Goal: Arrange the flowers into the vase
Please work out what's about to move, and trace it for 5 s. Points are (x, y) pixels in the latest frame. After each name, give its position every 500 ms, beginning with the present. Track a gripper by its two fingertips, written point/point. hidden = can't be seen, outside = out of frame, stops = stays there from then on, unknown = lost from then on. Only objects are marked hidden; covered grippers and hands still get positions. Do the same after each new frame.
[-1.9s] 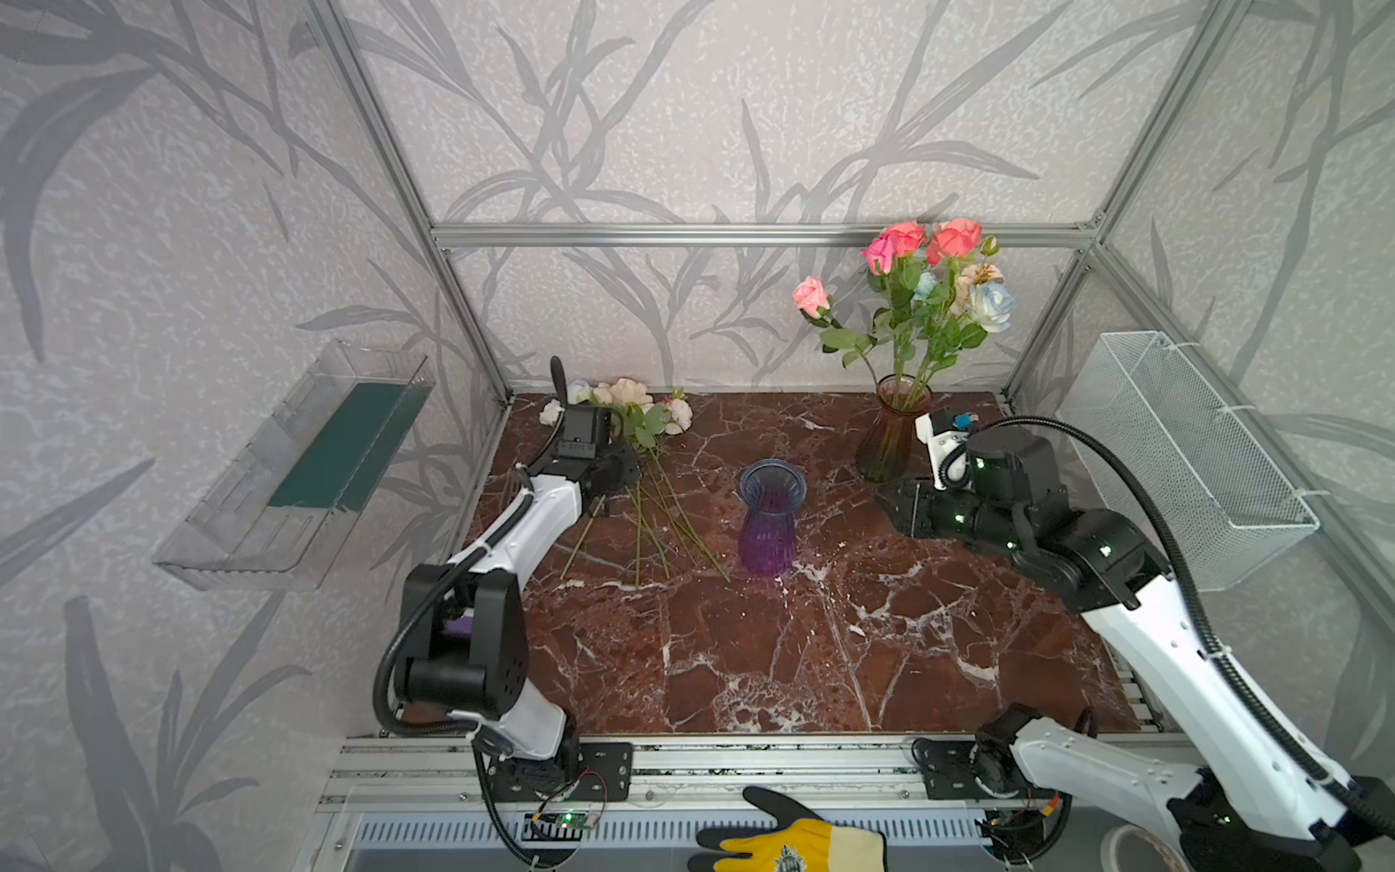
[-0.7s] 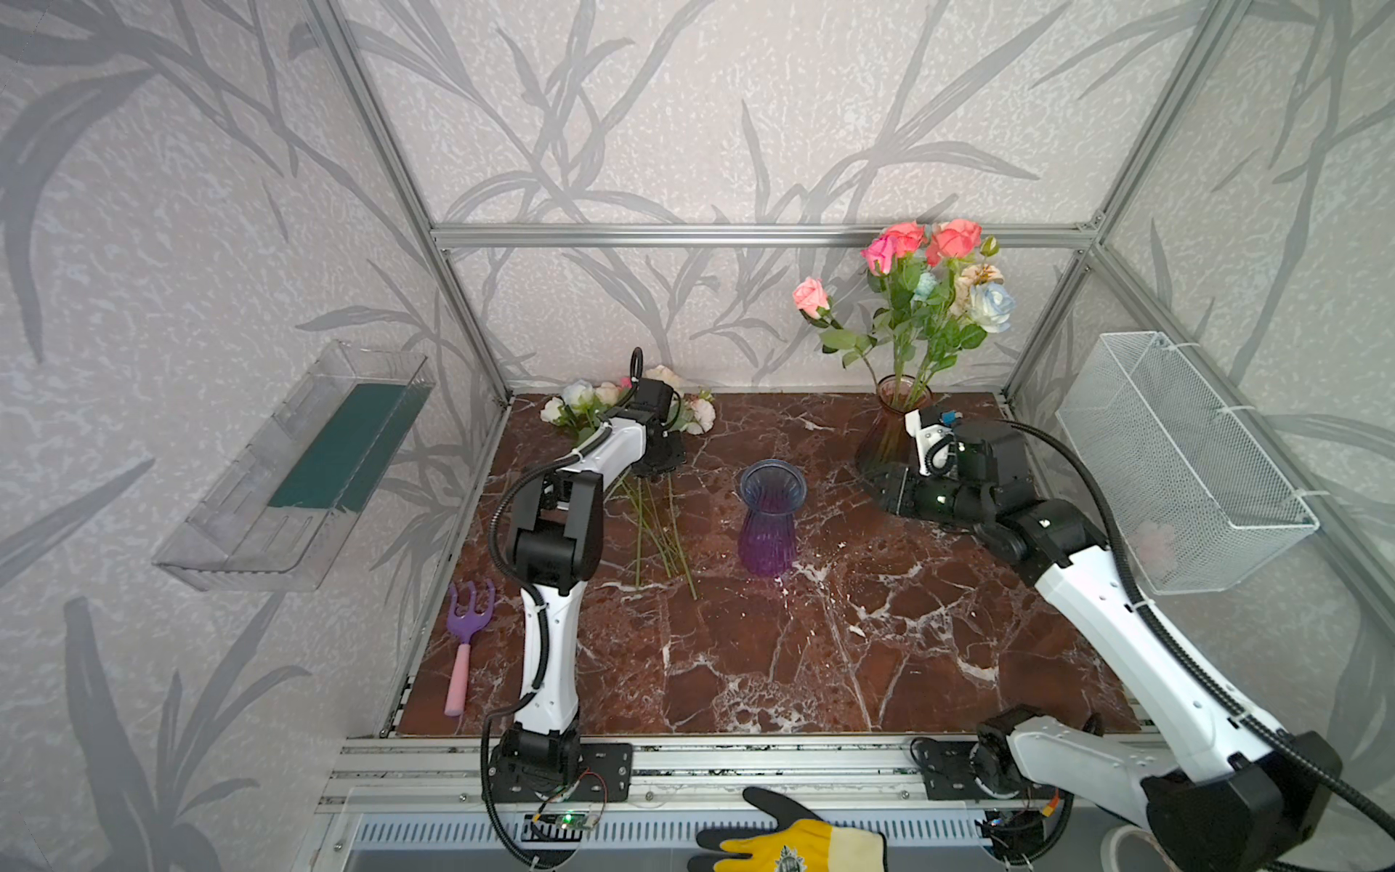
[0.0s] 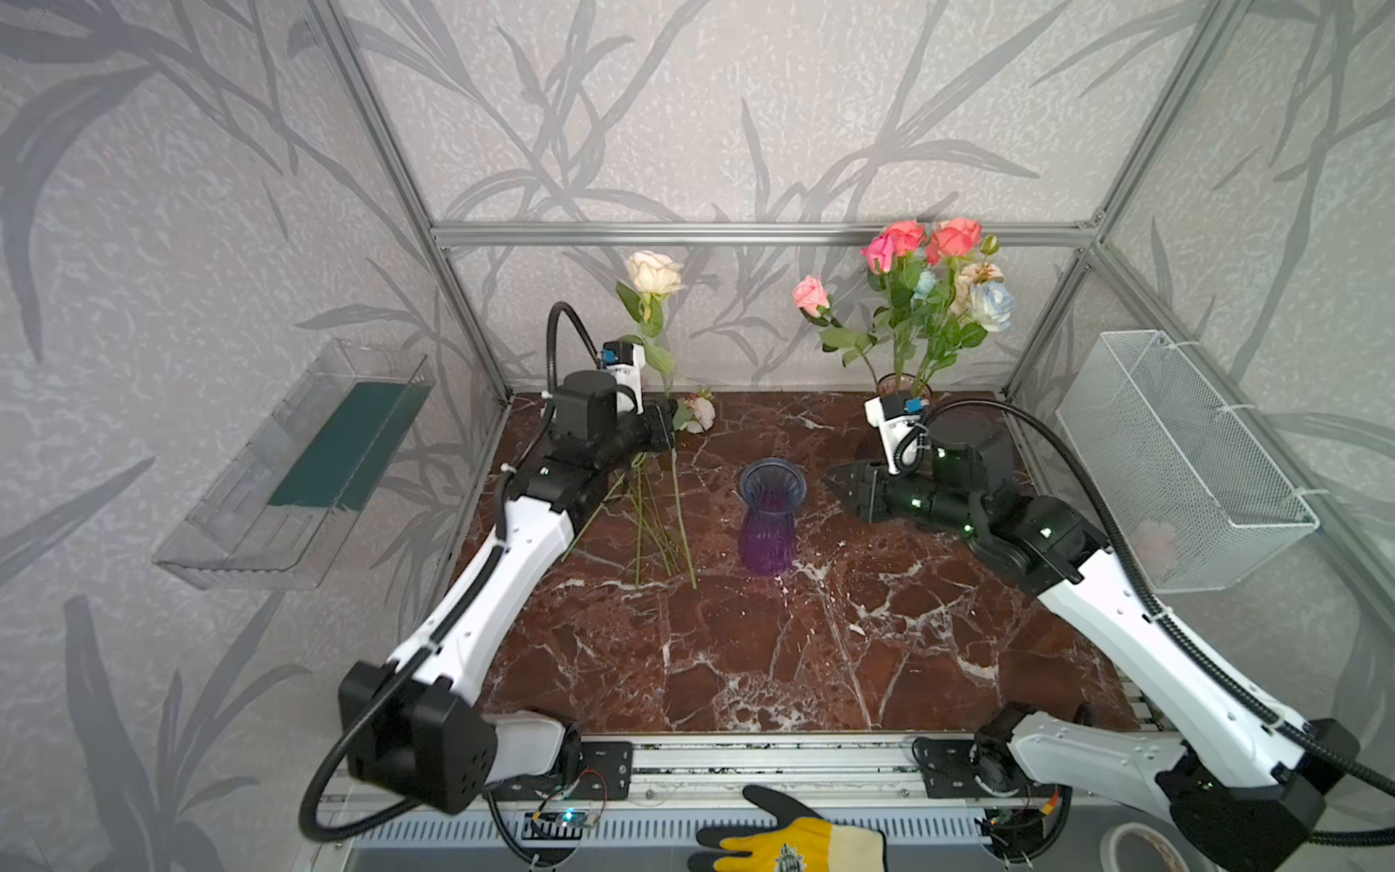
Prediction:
cream-pink rose: (663, 397) (697, 382) (704, 379) (715, 369) (778, 296) (804, 300) (782, 358) (748, 399) (689, 444) stops
robot's left gripper: (673, 404)/(674, 404) (720, 401)/(721, 401) (725, 398)/(725, 399) (709, 397)/(729, 404) (605, 388)/(641, 382) (566, 408)/(601, 391) (576, 414)/(610, 397) (582, 416)/(616, 399) (586, 420)/(621, 403) (574, 416)/(606, 401) (588, 452)/(611, 442)
robot's right gripper: (824, 475)/(838, 473) (732, 472)/(750, 462) (715, 449)/(719, 447) (717, 440)/(718, 439) (761, 385)/(762, 384) (801, 352)/(802, 352) (773, 432)/(774, 432) (755, 460)/(761, 458) (763, 468)/(772, 465) (778, 453)/(790, 451) (847, 464)/(862, 463)

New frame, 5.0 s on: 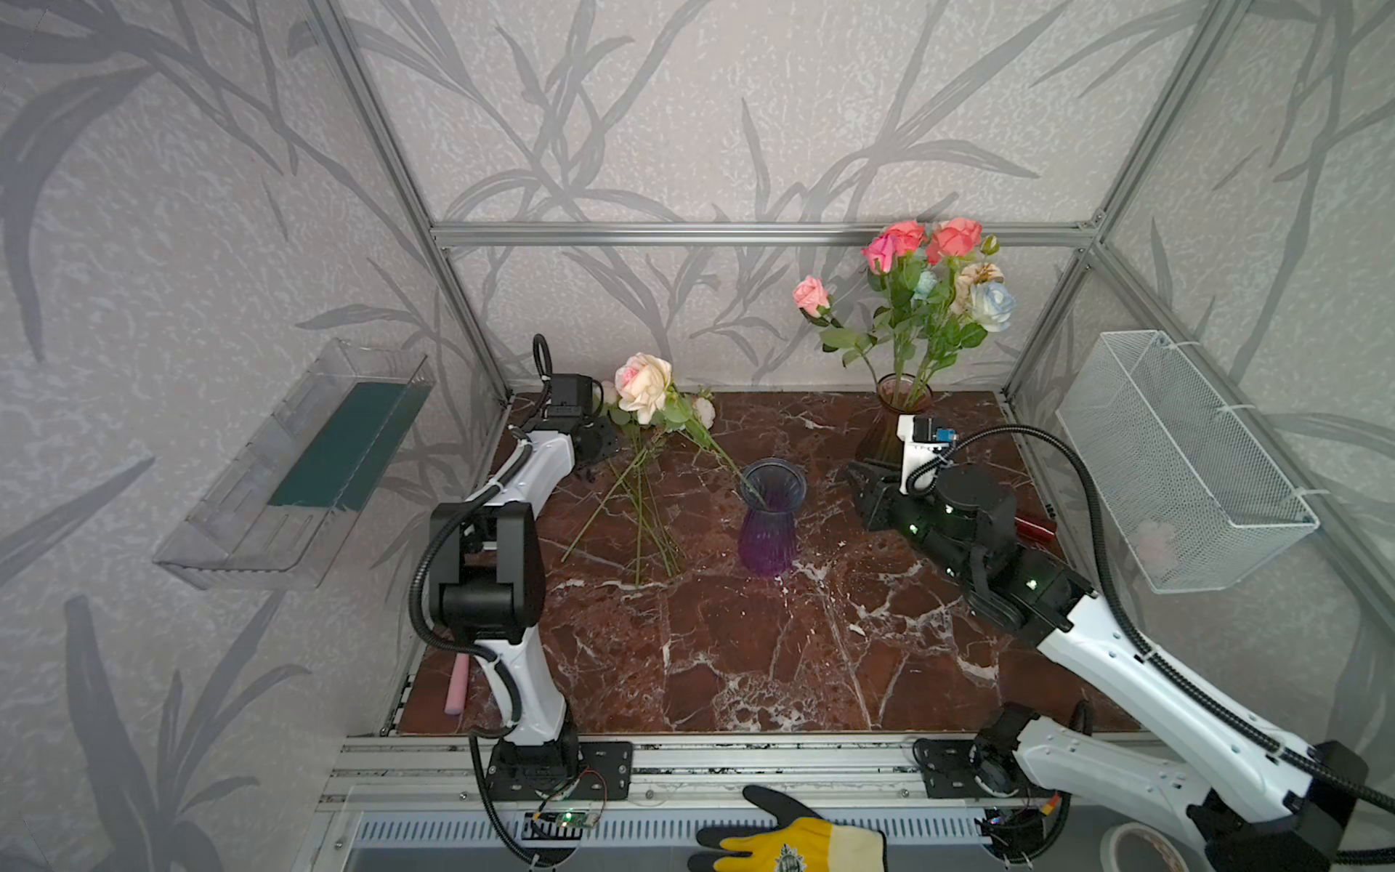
pale pink peony spray with bud: (645, 460) (645, 460) (645, 460) (645, 460) (643, 460) (626, 462) (639, 410) (591, 312) (580, 231) (684, 249) (791, 336)
robot's left gripper: (588, 452)/(611, 442) (598, 494)/(621, 487) (614, 494)/(637, 489) (610, 494)/(622, 493) (614, 496)/(627, 495) (624, 497)/(625, 497) (632, 461)/(633, 461) (584, 397)/(585, 397) (601, 383)/(601, 383) (699, 413)/(699, 414) (777, 450)/(777, 450)
robot's right gripper: (847, 464)/(862, 463) (866, 476)/(881, 477) (863, 478)/(879, 479) (862, 482)/(878, 483) (862, 482)/(878, 483) (867, 480)/(883, 481) (872, 479)/(888, 481) (869, 464)/(885, 465) (869, 448)/(886, 447) (860, 436)/(876, 434) (841, 424)/(858, 420)

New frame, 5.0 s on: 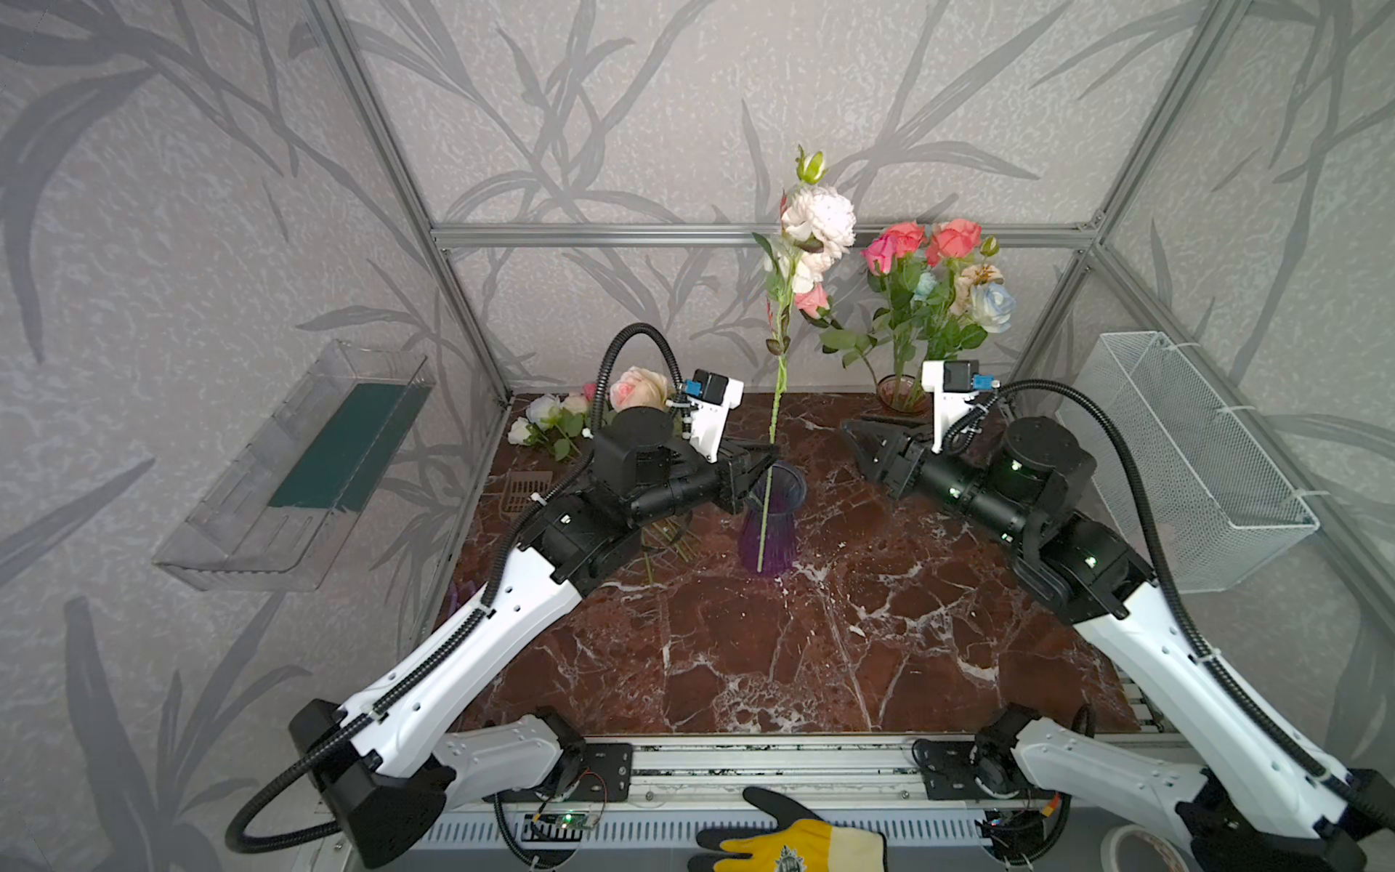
pale pink peony spray with bud: (791, 336) (797, 336) (796, 338) (793, 342) (804, 331) (798, 283) (754, 371) (743, 406) (727, 423) stops
robot's left gripper: (777, 450)/(777, 450) (783, 453)/(784, 453) (779, 452)/(780, 453) (778, 454)/(779, 454) (721, 431)/(748, 446) (553, 397)/(588, 391) (550, 403)/(581, 391) (561, 406)/(590, 393) (566, 410)/(594, 397) (560, 425)/(587, 409) (574, 442)/(597, 427)
robot's right gripper: (841, 424)/(858, 420) (778, 412)/(790, 411) (795, 415)/(807, 412) (757, 412)/(758, 412) (772, 401)/(774, 401) (773, 348)/(775, 347) (749, 428)/(751, 427) (753, 450)/(764, 447) (760, 448)/(779, 444) (798, 443)/(818, 438) (865, 482)/(887, 480)

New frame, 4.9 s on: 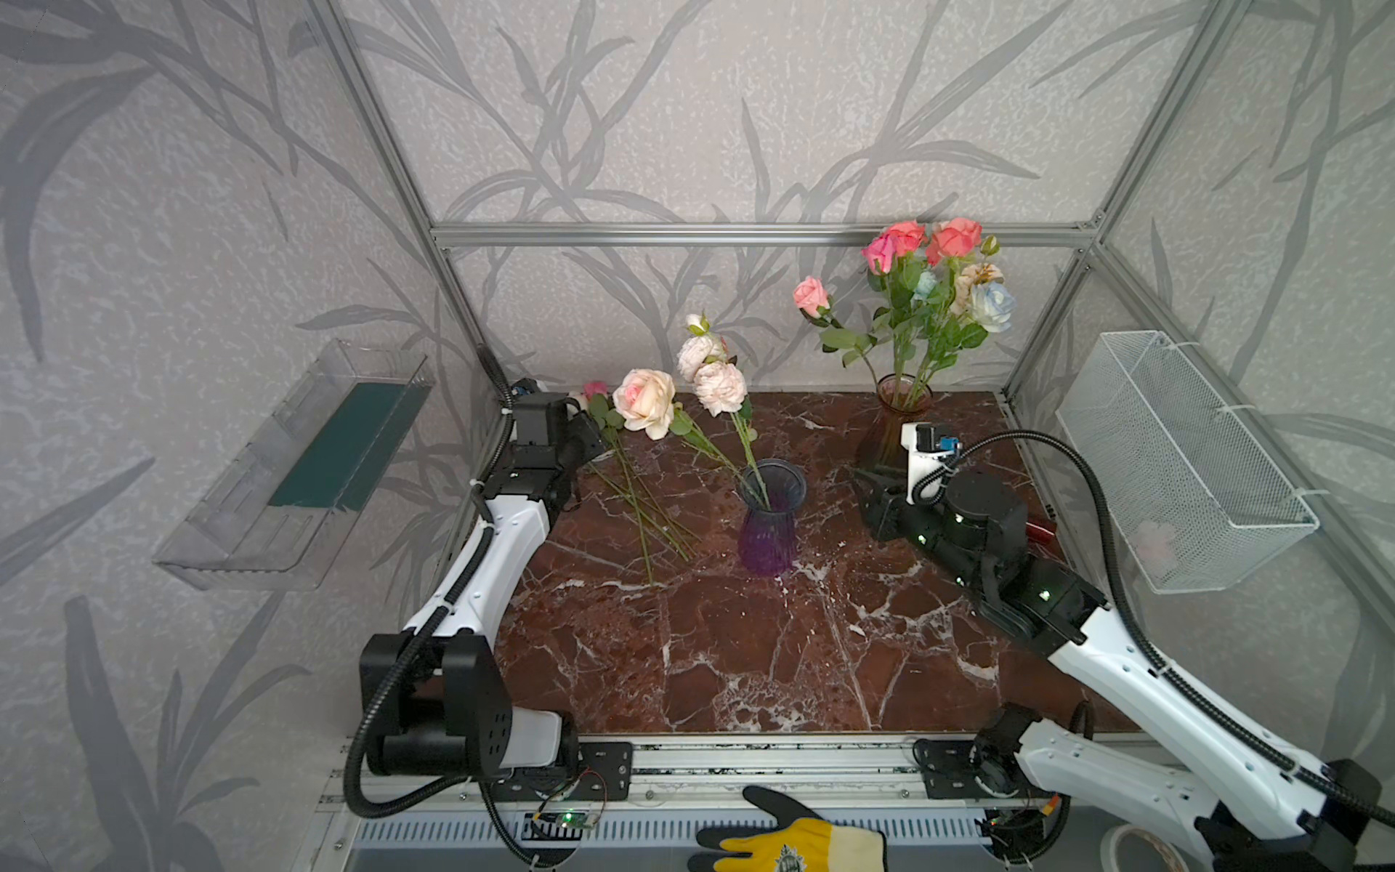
cream rose: (617, 471) (617, 471) (617, 471) (617, 471) (618, 471) (618, 463) (600, 407) (589, 323) (643, 323) (759, 355) (841, 381)
robot's left gripper: (568, 438)/(593, 422) (605, 459)/(619, 451) (633, 488)/(643, 485) (629, 489)/(639, 486) (634, 487)/(637, 486) (635, 481)/(635, 481) (617, 430)/(617, 430) (601, 391)/(601, 391) (642, 446)/(642, 446) (769, 477)/(770, 477) (812, 469)/(812, 469)
robot's right gripper: (853, 472)/(874, 469) (874, 505)/(895, 504) (870, 508)/(890, 509) (869, 510)/(888, 510) (870, 511)/(889, 512) (873, 511)/(891, 511) (872, 502)/(890, 502) (876, 485)/(894, 485) (867, 458)/(883, 457) (843, 421)/(858, 413) (825, 439)/(836, 432)

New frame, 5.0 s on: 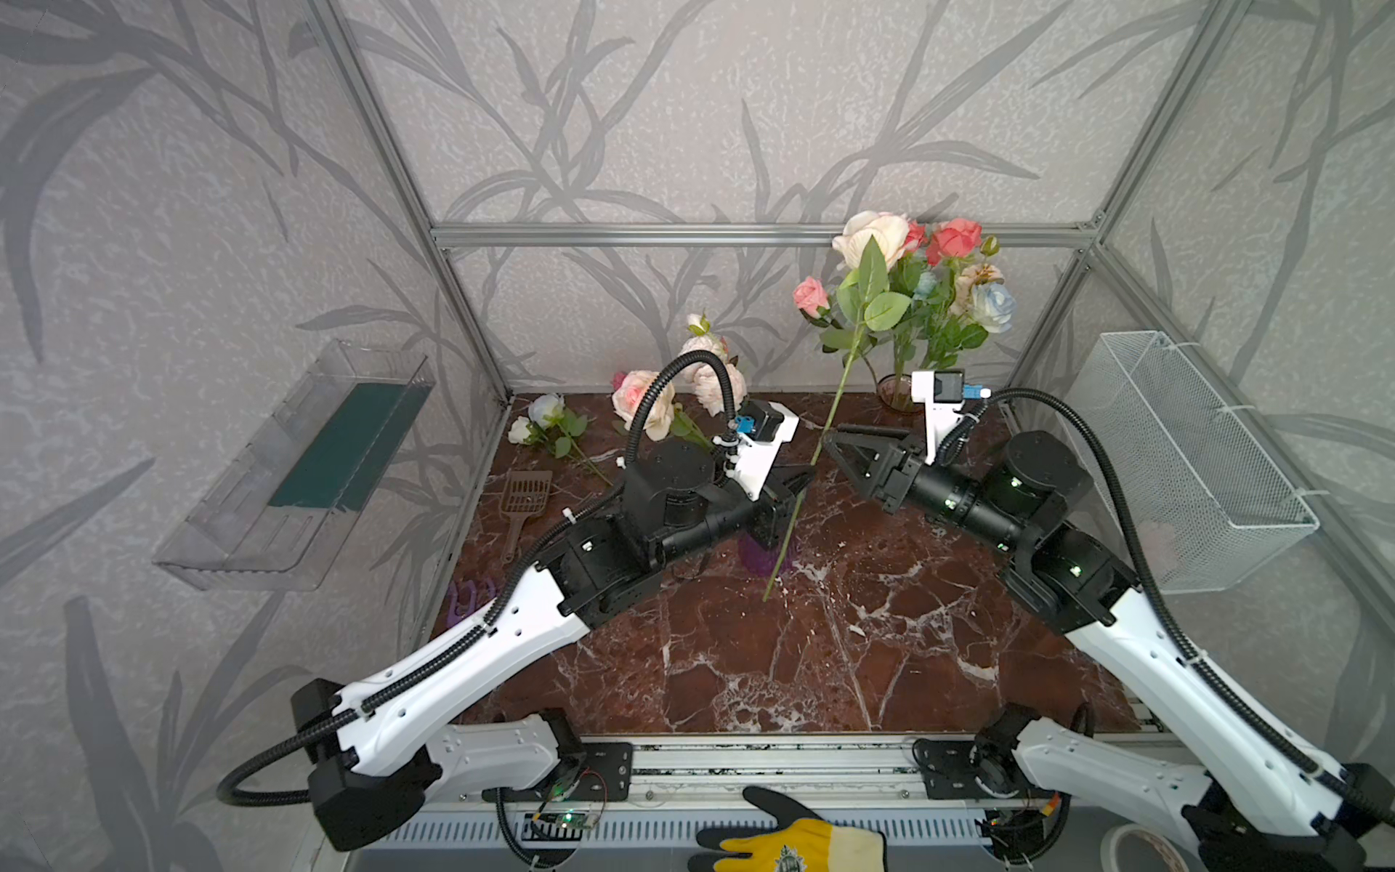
cream rose: (841, 381) (841, 385) (843, 389) (861, 319) (834, 340) (801, 385) (795, 409) stops
robot's left gripper: (812, 469)/(812, 469) (816, 470)/(816, 471) (801, 458)/(826, 479) (690, 470)/(730, 492) (653, 488)/(695, 504) (654, 494)/(697, 510) (659, 498)/(701, 512) (651, 499)/(693, 508) (628, 508)/(665, 506) (594, 519)/(627, 506) (588, 492)/(608, 480)
robot's right gripper: (825, 439)/(836, 432) (816, 435)/(819, 434) (818, 433)/(818, 433) (835, 371)/(836, 371) (798, 366)/(799, 366) (771, 430)/(772, 429) (759, 466)/(773, 463) (770, 467)/(787, 462) (793, 461)/(811, 455) (840, 492)/(859, 486) (852, 507)/(870, 503)

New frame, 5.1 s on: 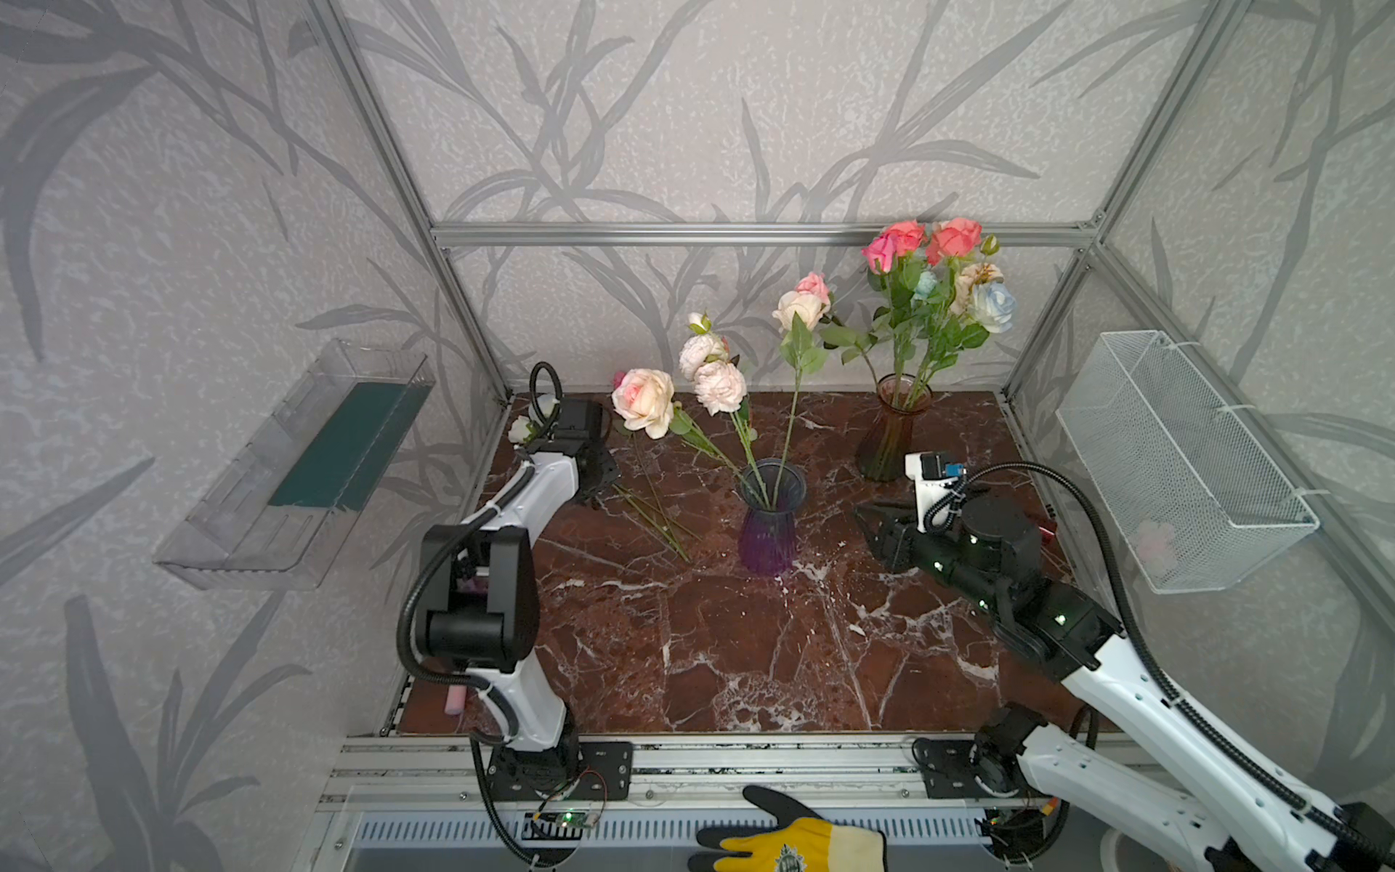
pale blue rose: (604, 469) (604, 469) (604, 469) (602, 466) (600, 462) (593, 432) (583, 386) (573, 340) (668, 345) (756, 352) (793, 354)
robot's left gripper: (587, 486)/(605, 475) (599, 496)/(615, 488) (607, 486)/(618, 481) (611, 484)/(615, 482) (612, 476)/(612, 476) (597, 440)/(598, 440) (585, 428)/(586, 428) (576, 412)/(576, 412) (620, 422)/(620, 422) (732, 432)/(732, 432) (762, 432)/(762, 432)
robot's right gripper: (854, 509)/(872, 505) (855, 510)/(872, 506) (851, 509)/(869, 506) (852, 508)/(870, 505) (853, 509)/(870, 506) (853, 510)/(870, 507) (852, 495)/(867, 492) (849, 475)/(864, 472) (822, 435)/(836, 429) (781, 411)/(793, 398) (767, 406)/(775, 399)

